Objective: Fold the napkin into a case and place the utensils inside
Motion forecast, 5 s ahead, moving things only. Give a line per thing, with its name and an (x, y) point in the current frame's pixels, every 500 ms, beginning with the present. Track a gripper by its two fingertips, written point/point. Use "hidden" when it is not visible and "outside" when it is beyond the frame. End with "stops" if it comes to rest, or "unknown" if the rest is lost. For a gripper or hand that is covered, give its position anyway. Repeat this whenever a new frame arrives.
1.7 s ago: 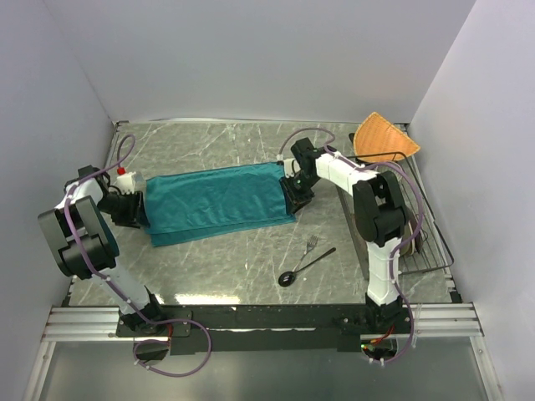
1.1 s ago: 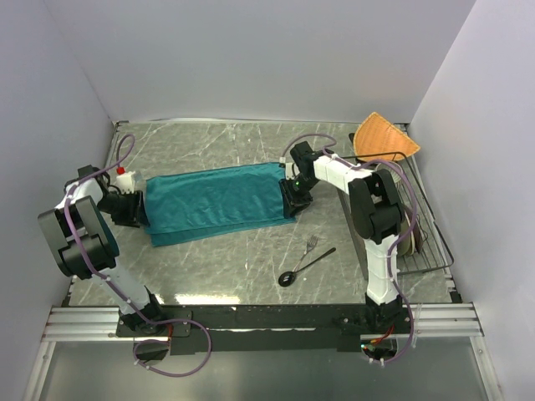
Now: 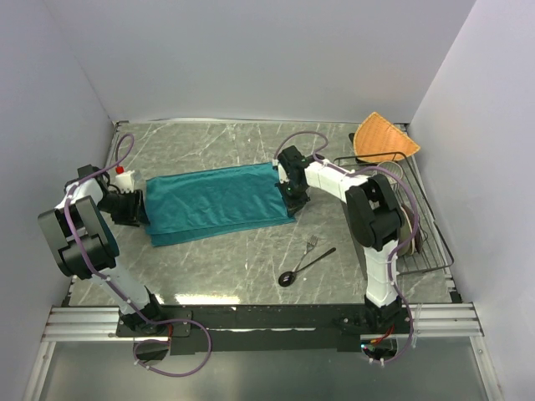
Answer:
robot's left gripper: (139, 224)/(149, 224) (138, 224)/(151, 223) (138, 224)/(151, 223) (138, 224)/(151, 223) (138, 224)/(151, 223) (136, 225)/(149, 223) (141, 229)/(151, 228) (147, 232)/(152, 231) (151, 234)/(151, 234) (153, 240)/(153, 240) (153, 241)/(153, 241)

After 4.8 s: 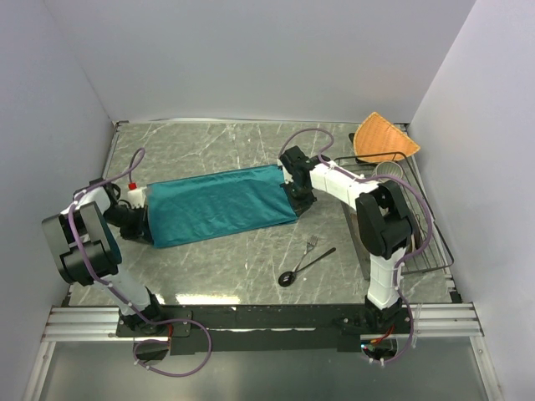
robot's left gripper: (153, 242)/(153, 242) (152, 240)/(152, 240) (115, 189)/(140, 190) (143, 148)/(165, 148) (205, 184)/(215, 173) (210, 177)/(216, 163) (182, 178)/(187, 161) (154, 181)/(160, 164) (180, 174)/(188, 159) (179, 184)/(187, 167) (173, 184)/(180, 166)
robot's right gripper: (298, 215)/(298, 215) (298, 215)/(298, 215) (296, 194)/(318, 184) (249, 127)/(266, 120) (217, 172)/(229, 178) (217, 172)/(228, 182) (223, 167)/(234, 178) (223, 166)/(234, 178) (200, 147)/(210, 158) (198, 158)/(210, 172) (225, 152)/(235, 168)

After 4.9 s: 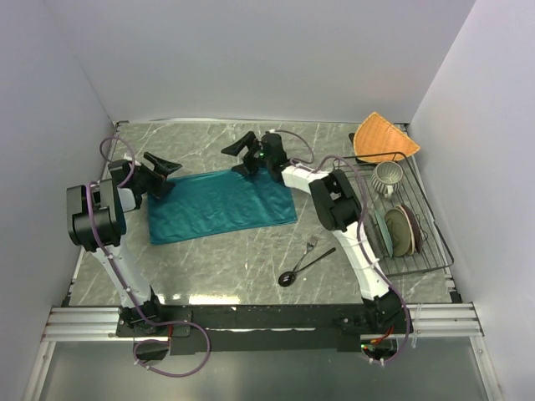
teal cloth napkin: (221, 204) (220, 204) (220, 204) (220, 204) (220, 204) (215, 205) (210, 206) (209, 206) (226, 202) (234, 201) (238, 200)
robot's left gripper: (173, 184)/(180, 166) (171, 184)/(178, 166) (172, 181)/(180, 165) (149, 182)/(165, 166) (145, 213)/(157, 205) (147, 211)/(155, 208) (147, 212)/(147, 212) (152, 200)/(152, 200) (212, 192)/(212, 192) (249, 191)/(249, 191) (260, 190)/(260, 190)
robot's right gripper: (223, 153)/(233, 169) (250, 146)/(259, 163) (259, 145)/(269, 160) (270, 140)/(289, 147) (279, 175)/(299, 179) (279, 176)/(300, 180) (280, 177)/(300, 181) (279, 186)/(300, 191) (281, 188)/(300, 193) stops

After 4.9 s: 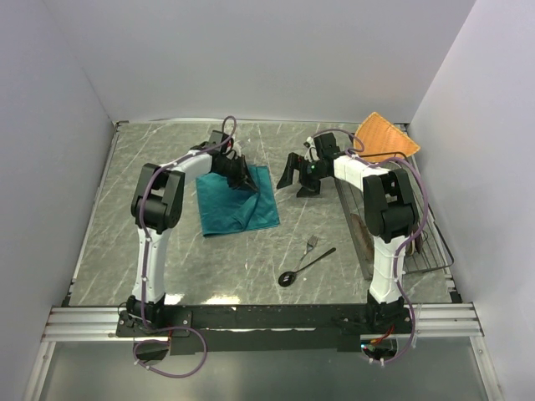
robot's left gripper: (258, 191)/(258, 191) (265, 190)/(265, 190) (266, 193)/(271, 189) (239, 186)/(247, 182) (238, 213)/(247, 206) (243, 213)/(252, 207) (245, 214)/(253, 207) (263, 214)/(270, 209) (261, 207)/(270, 206) (247, 219)/(256, 215) (263, 214)/(272, 210)
robot's right gripper: (278, 187)/(296, 195) (278, 186)/(296, 194) (278, 186)/(295, 194) (277, 186)/(292, 193) (270, 192)/(285, 199) (268, 192)/(283, 200) (267, 192)/(280, 201) (265, 192)/(278, 202) (267, 192)/(280, 202) stops

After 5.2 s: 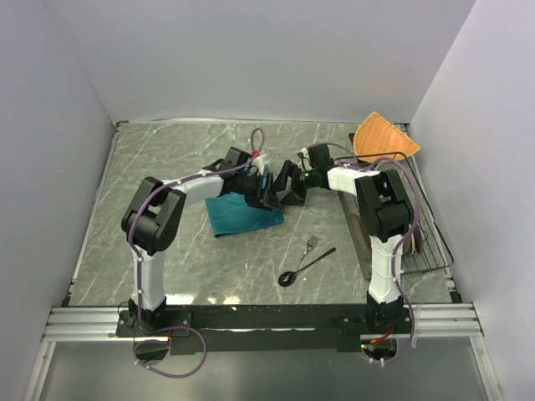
teal cloth napkin: (243, 200) (243, 201) (239, 207) (237, 218) stops
robot's left gripper: (272, 210)/(281, 209) (229, 195)/(237, 192) (200, 192)/(207, 187) (190, 185)/(207, 180) (204, 167)/(217, 162) (236, 194)/(246, 183) (237, 187)/(244, 172) (222, 187)/(229, 172) (212, 221)/(219, 205) (207, 219)/(214, 209) (215, 240)/(219, 226)
robot's right gripper: (268, 193)/(280, 203) (273, 197)/(280, 202) (271, 222)/(271, 222) (269, 202)/(285, 209) (245, 168)/(258, 171) (243, 189)/(255, 200) (250, 185)/(260, 198) stops

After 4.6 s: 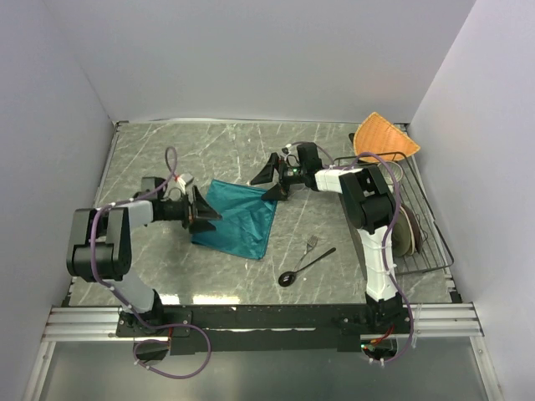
robot's left gripper: (215, 227)/(221, 217) (214, 238)/(218, 224) (214, 228)/(220, 216) (236, 183)/(245, 171) (231, 187)/(241, 175) (227, 198)/(238, 213) (241, 234)/(246, 248) (252, 249)/(255, 264) (253, 249)/(255, 259) (254, 254)/(254, 254) (256, 236)/(257, 239)
robot's right gripper: (252, 184)/(262, 197) (252, 184)/(263, 197) (251, 180)/(262, 193) (250, 172)/(260, 185) (260, 176)/(270, 189) (270, 162)/(283, 167) (298, 194)/(314, 200) stops

